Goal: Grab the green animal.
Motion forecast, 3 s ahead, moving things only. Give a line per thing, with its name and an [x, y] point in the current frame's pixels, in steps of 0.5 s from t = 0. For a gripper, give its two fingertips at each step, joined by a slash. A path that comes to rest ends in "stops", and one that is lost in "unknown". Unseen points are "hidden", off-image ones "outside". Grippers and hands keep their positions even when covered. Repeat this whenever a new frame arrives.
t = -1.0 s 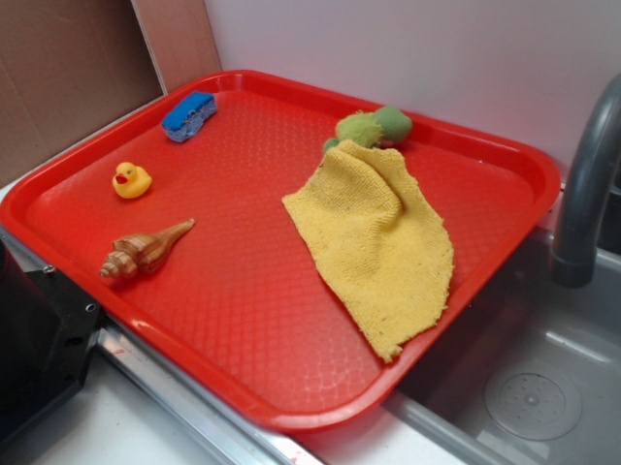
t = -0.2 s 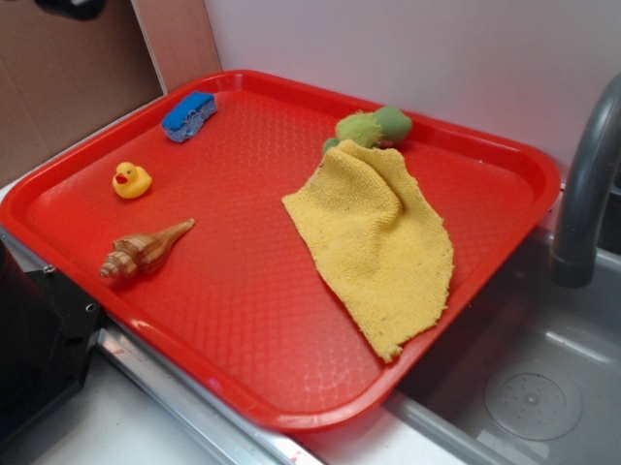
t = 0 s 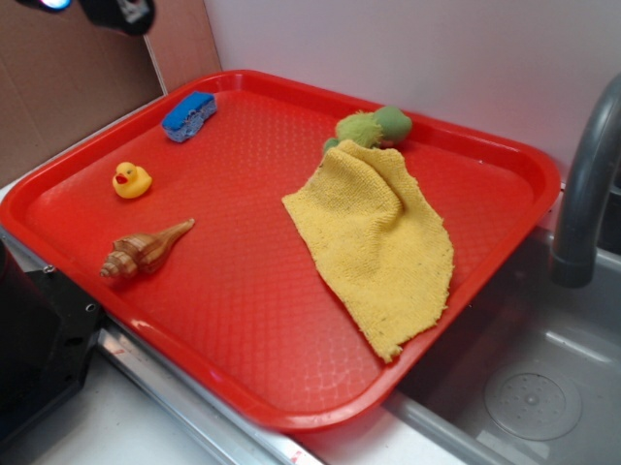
green plush animal: [369, 130] [369, 130] [369, 130] [369, 130] [368, 128] [352, 117] [307, 83]
robot's right gripper: [75, 14]/[141, 30] [216, 49]/[274, 68] [312, 91]/[362, 114] [351, 121]/[399, 149] [361, 132]/[394, 152] [350, 132]/[375, 147] [256, 72]/[286, 85]

